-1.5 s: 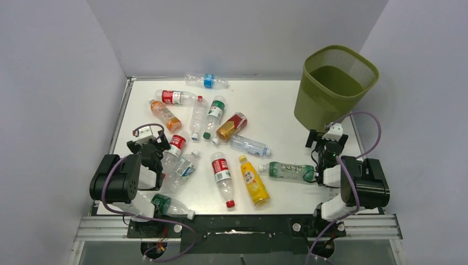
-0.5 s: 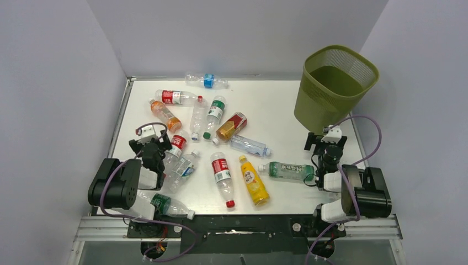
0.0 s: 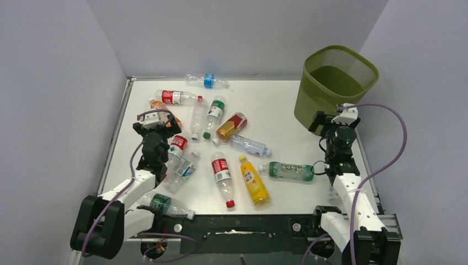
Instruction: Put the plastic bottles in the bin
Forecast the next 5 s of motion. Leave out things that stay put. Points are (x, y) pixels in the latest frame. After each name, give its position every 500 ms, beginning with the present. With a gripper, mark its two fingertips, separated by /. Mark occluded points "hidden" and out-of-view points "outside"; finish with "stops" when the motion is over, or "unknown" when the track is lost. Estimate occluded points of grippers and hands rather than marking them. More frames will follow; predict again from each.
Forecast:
robot's left gripper: (150, 120)/(172, 115) (165, 101)/(187, 99) (168, 108)/(188, 103) (171, 119)/(191, 112) (179, 126)/(196, 118) (180, 126)/(196, 118) (182, 124)/(198, 116) (187, 122)/(202, 116) (192, 124)/(207, 118) stops
robot's right gripper: (316, 116)/(340, 120) (291, 135)/(310, 141) (286, 142)/(302, 149) (274, 154)/(291, 160) (258, 160)/(279, 155) (248, 148)/(265, 137) (246, 149)/(260, 137) (246, 151)/(256, 143) (251, 146)/(260, 139) (275, 94)/(287, 89) (318, 52)/(334, 52)

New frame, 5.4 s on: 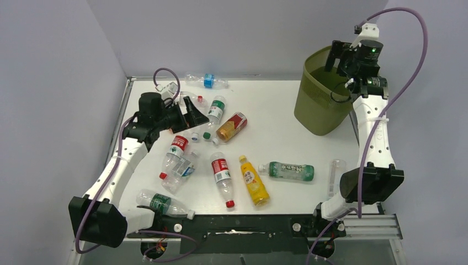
robot's left gripper: (193, 124)/(208, 119) (186, 105)/(202, 102) (186, 120)/(200, 113) (182, 131)/(197, 123) (182, 140)/(199, 133) (196, 142)/(216, 136) (215, 152)/(236, 149) (223, 157)/(245, 156) (224, 150)/(246, 149) (215, 144)/(236, 142) (214, 148)/(233, 148)
robot's right gripper: (329, 61)/(356, 64) (305, 76)/(332, 71) (279, 94)/(295, 94) (246, 128)/(264, 123) (221, 157)/(242, 150) (227, 158)/(249, 150) (236, 164)/(256, 153) (240, 169)/(259, 157) (239, 168)/(259, 157) (243, 158)/(264, 148) (254, 152)/(274, 143)

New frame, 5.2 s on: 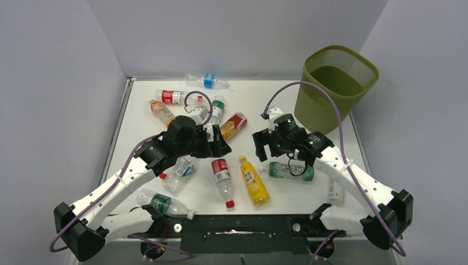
yellow juice bottle: (254, 182) (254, 182) (253, 182) (250, 182) (247, 181) (246, 178) (245, 176) (245, 174) (245, 165) (247, 149) (250, 140)
robot's left gripper: (211, 149)/(230, 149) (204, 155)/(223, 153) (202, 158)/(221, 154) (202, 158)/(222, 154) (202, 160)/(222, 156) (202, 160)/(222, 157) stops
robot's right gripper: (257, 153)/(277, 144) (240, 179)/(261, 170) (244, 191)/(266, 186) (243, 195)/(263, 190) (242, 195)/(257, 191) (238, 191)/(253, 186) (240, 190)/(254, 186) (239, 189)/(254, 185) (240, 180)/(255, 175) (240, 169)/(255, 165) (243, 161)/(258, 157)

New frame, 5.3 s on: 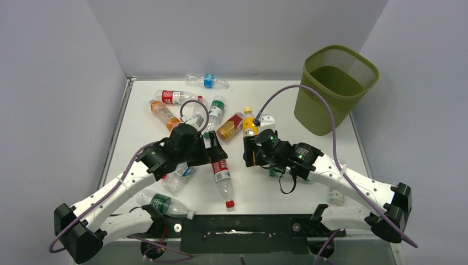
yellow juice bottle: (251, 135) (280, 99) (311, 61) (340, 33) (326, 80) (325, 94) stops
robot's left gripper: (207, 159)/(227, 156) (210, 156)/(230, 152) (211, 155)/(231, 151) (210, 154)/(230, 151) (210, 155)/(230, 152) (209, 156)/(229, 153) (214, 170)/(234, 165) (214, 173)/(234, 168) (216, 175)/(235, 170) (216, 177)/(233, 174) (218, 175)/(229, 174)
robot's right gripper: (246, 156)/(261, 152) (254, 124)/(270, 120) (292, 76)/(310, 75) (325, 51)/(343, 53) (325, 56)/(349, 60) (299, 72)/(322, 73) (255, 138)/(275, 132) (256, 147)/(276, 142) (256, 151)/(276, 147) (256, 155)/(276, 150) (254, 157)/(274, 153)

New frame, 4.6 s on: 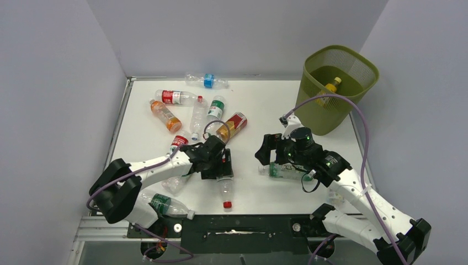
red-label water bottle: (224, 180) (224, 178) (227, 170) (230, 162) (236, 153) (242, 146) (241, 149) (248, 136) (274, 112) (307, 84) (340, 57)
robot's left gripper: (216, 177)/(232, 175) (218, 175)/(229, 174) (221, 165)/(232, 163) (224, 159)/(235, 158) (230, 151)/(241, 149) (237, 147)/(246, 144) (233, 150)/(246, 145) (215, 146)/(232, 140) (195, 145)/(213, 138) (190, 146)/(207, 139) (187, 149)/(204, 141)
robot's right gripper: (256, 155)/(275, 151) (254, 158)/(273, 153) (252, 159)/(272, 155) (245, 158)/(263, 154) (238, 159)/(251, 155) (234, 161)/(247, 157) (235, 161)/(244, 158) (240, 153)/(250, 151) (271, 110)/(283, 109) (309, 78)/(321, 80) (333, 62)/(343, 66)

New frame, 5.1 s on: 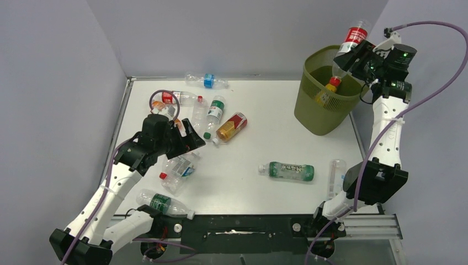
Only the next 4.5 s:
red-label water bottle: (349, 50) (332, 82) (336, 96) stops
green tea bottle: (288, 171) (288, 171) (288, 171) (288, 171) (288, 171) (290, 173) (287, 173) (275, 160) (273, 143) (276, 140)
robot's left gripper: (186, 149)/(204, 142) (187, 152)/(204, 144) (212, 156)/(229, 154) (241, 151)/(259, 158) (261, 152)/(274, 168) (278, 161)/(287, 179) (279, 169)/(284, 180) (258, 161)/(267, 171) (260, 144)/(270, 152) (266, 144)/(275, 151)
robot's right gripper: (337, 59)/(347, 65) (340, 58)/(356, 68) (323, 69)/(342, 74) (308, 106)/(327, 109) (307, 118)/(327, 121) (306, 121)/(326, 123) (304, 123)/(323, 126) (302, 118)/(319, 123) (300, 122)/(315, 130) (294, 124)/(306, 132)

